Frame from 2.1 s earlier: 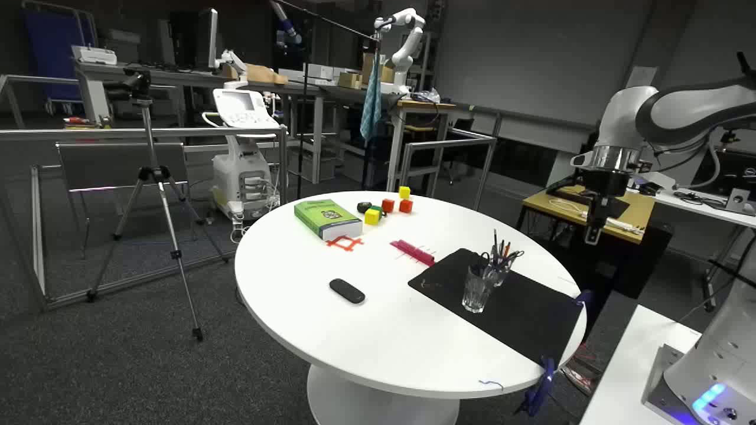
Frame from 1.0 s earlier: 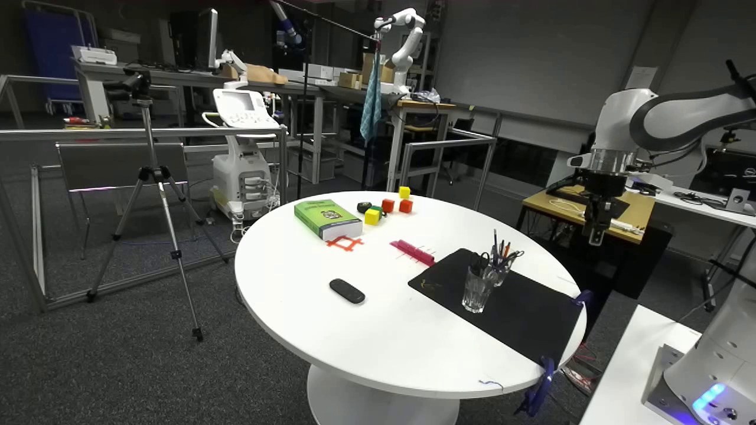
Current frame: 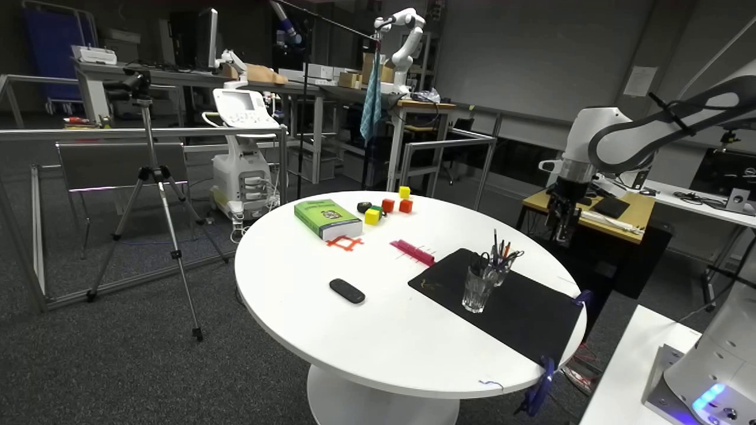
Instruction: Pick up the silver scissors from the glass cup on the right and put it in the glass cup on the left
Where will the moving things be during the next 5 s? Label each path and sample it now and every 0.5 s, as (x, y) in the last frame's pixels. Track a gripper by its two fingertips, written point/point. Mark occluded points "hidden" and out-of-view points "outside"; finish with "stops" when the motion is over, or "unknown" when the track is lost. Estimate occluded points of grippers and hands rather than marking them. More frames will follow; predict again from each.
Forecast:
gripper: (549, 226)/(560, 240) (545, 228)/(554, 241) (536, 223)/(546, 237) (525, 228)/(539, 242) (517, 238)/(531, 253) (511, 241)/(524, 256) (512, 246)/(520, 256) (514, 250)/(515, 251) (514, 249)/(514, 250) (514, 244)/(515, 245) (519, 235)/(520, 236)

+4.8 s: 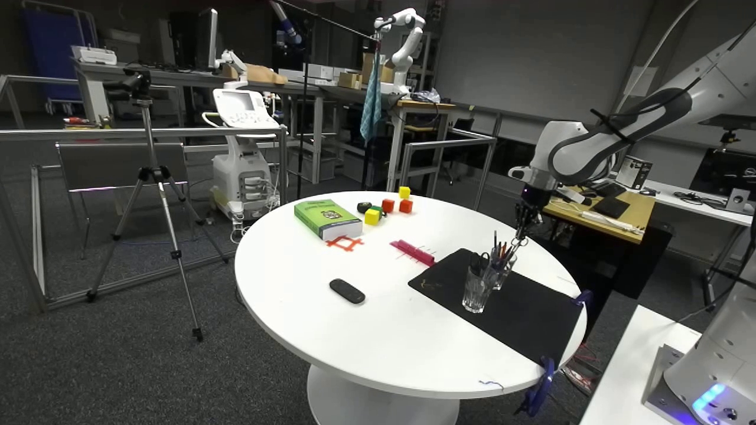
silver scissors: (509, 255) (512, 245) (517, 230) (513, 219) (505, 219) (500, 228) (498, 234) (499, 240) (499, 248) (497, 253) (494, 256)
gripper: (518, 238)/(519, 239) (520, 228)/(521, 229) (526, 213)/(527, 214) (525, 201)/(526, 202) (517, 201)/(518, 202) (509, 210)/(511, 211) (508, 214)/(509, 215) (509, 220)/(510, 221) (508, 228)/(509, 229) (507, 233)/(509, 234) (506, 236)/(507, 237)

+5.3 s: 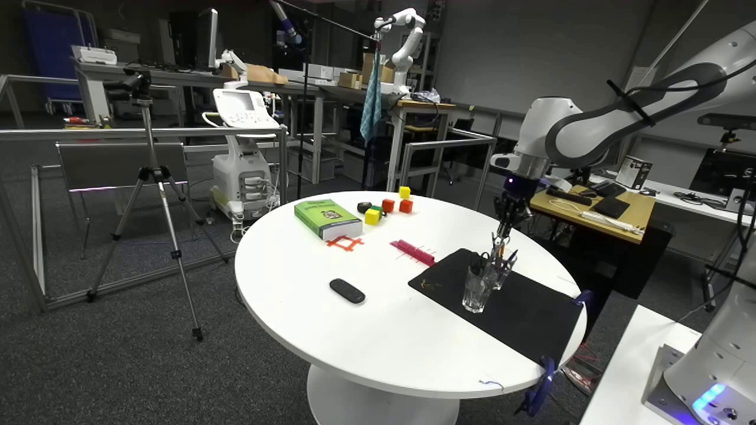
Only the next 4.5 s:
silver scissors: (493, 259) (489, 263) (486, 268) (484, 275) (481, 281) stops
gripper: (500, 237)/(501, 238) (494, 241)/(495, 241) (492, 245)/(493, 246) (491, 251)/(493, 252) (485, 246)/(497, 255) (481, 228)/(500, 243) (495, 212)/(506, 226) (517, 200)/(523, 211) (535, 197)/(537, 204) (536, 197)/(538, 204)

